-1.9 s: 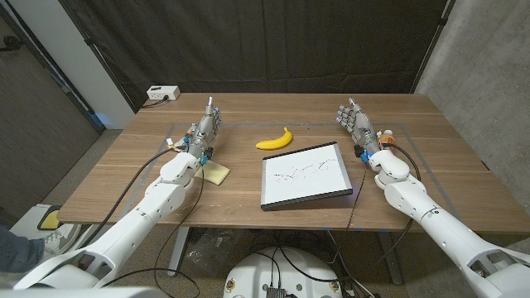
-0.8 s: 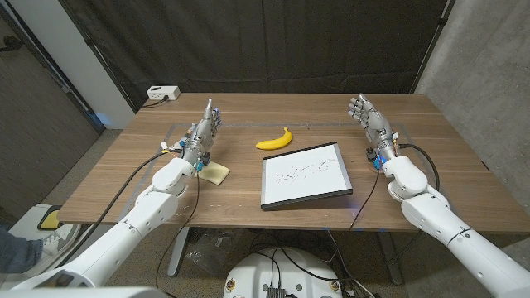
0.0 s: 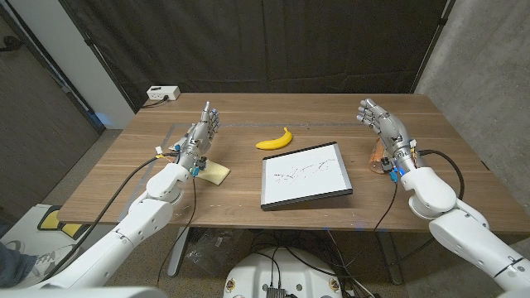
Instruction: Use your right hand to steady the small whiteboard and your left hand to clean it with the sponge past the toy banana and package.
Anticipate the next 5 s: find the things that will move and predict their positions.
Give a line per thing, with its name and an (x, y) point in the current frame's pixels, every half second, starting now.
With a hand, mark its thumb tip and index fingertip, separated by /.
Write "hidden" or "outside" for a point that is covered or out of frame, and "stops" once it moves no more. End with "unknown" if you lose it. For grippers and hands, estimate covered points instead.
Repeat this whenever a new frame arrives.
right hand: (367, 100)/(361, 103) (368, 106)/(364, 113) (365, 115)/(365, 125) (362, 125)/(366, 138) (356, 133)/(359, 143) (351, 139)/(353, 148) (349, 144)/(351, 153) (344, 149)/(347, 158) (338, 152)/(342, 161) (334, 155)/(340, 163) (332, 158)/(339, 163)

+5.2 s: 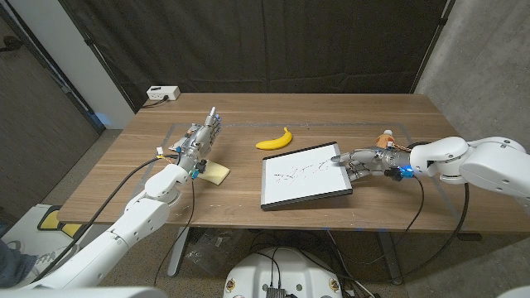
left hand: (214, 108)/(218, 116) (214, 108)/(218, 116) (213, 108)/(218, 116) (212, 109)/(217, 116) (212, 109)/(217, 117) (214, 111)/(217, 119) (217, 114)/(216, 121) (220, 120)/(216, 120) (224, 128)/(217, 119) (224, 139)/(214, 123) (220, 149)/(210, 128)

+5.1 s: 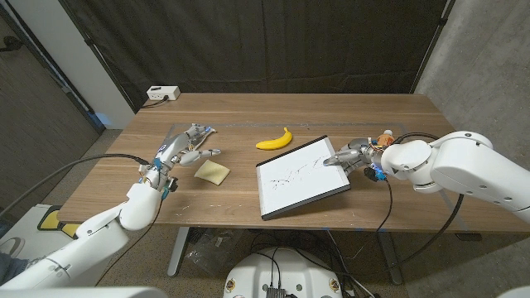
yellow sponge: (212, 172) (212, 172) (212, 172) (212, 172) (212, 172) (212, 172) (214, 173) (217, 171) (215, 170) (221, 168) (229, 167)
left hand: (219, 151)/(210, 129) (216, 161)/(209, 135) (213, 170)/(208, 142) (212, 177)/(209, 147) (213, 181)/(211, 152) (213, 184)/(214, 157) (213, 183)/(220, 162) (214, 179)/(223, 162) (214, 174)/(224, 165) (219, 171)/(228, 164) (226, 168)/(233, 161)

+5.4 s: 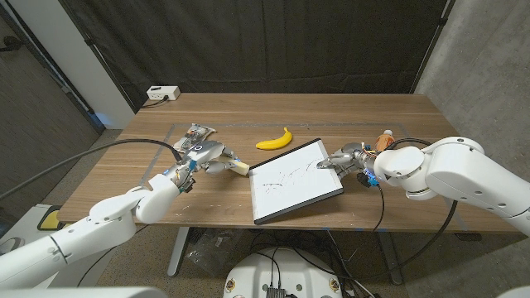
yellow sponge: (235, 166) (237, 165) (243, 158) (258, 155) (278, 159) (289, 166) (291, 175) (295, 173) (298, 169) stops
left hand: (232, 166)/(238, 159) (234, 165)/(239, 159) (240, 157)/(247, 151) (253, 154)/(261, 149) (272, 157)/(280, 152) (279, 162)/(291, 157) (287, 169)/(296, 164) (291, 167)/(299, 162) (294, 164)/(301, 158) stops

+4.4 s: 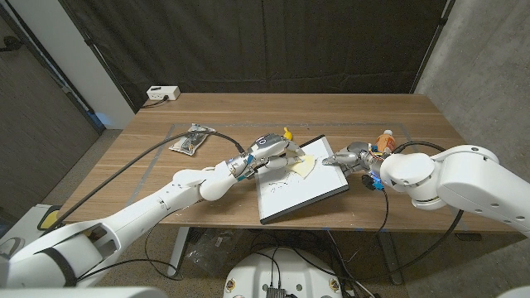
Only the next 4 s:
yellow sponge: (301, 164) (300, 167) (298, 169) (296, 171) (295, 172) (301, 165) (301, 165) (292, 172) (286, 175)
left hand: (297, 160)/(304, 154) (296, 162)/(302, 157) (294, 164)/(300, 159) (292, 166)/(299, 161) (292, 167)/(299, 161) (297, 159)/(305, 154) (297, 160)/(304, 154) (288, 167)/(296, 161) (282, 171)/(290, 165)

